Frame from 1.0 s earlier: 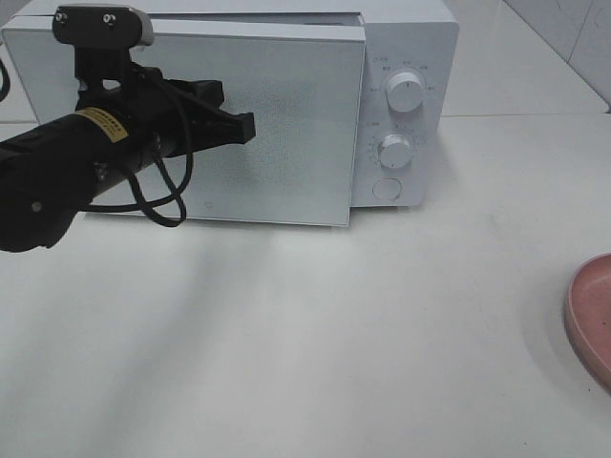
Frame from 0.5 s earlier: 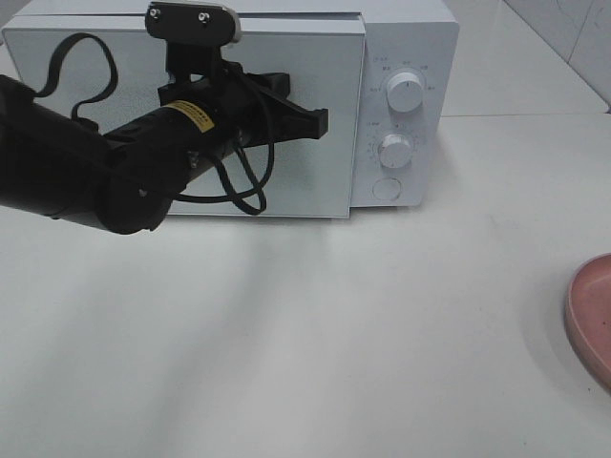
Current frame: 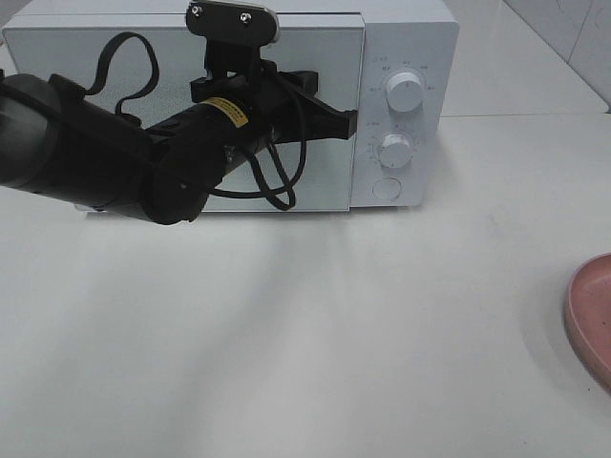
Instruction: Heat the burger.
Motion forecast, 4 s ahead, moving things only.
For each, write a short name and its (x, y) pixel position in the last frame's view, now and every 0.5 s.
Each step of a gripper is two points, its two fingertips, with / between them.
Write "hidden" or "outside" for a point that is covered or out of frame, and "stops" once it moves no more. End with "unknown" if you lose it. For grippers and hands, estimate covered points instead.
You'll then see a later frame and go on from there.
black robot gripper: (355, 123)/(317, 82) (359, 114)/(319, 83) (369, 163)/(337, 135) (317, 252)/(323, 200) (242, 251)/(253, 191) outside outside outside outside

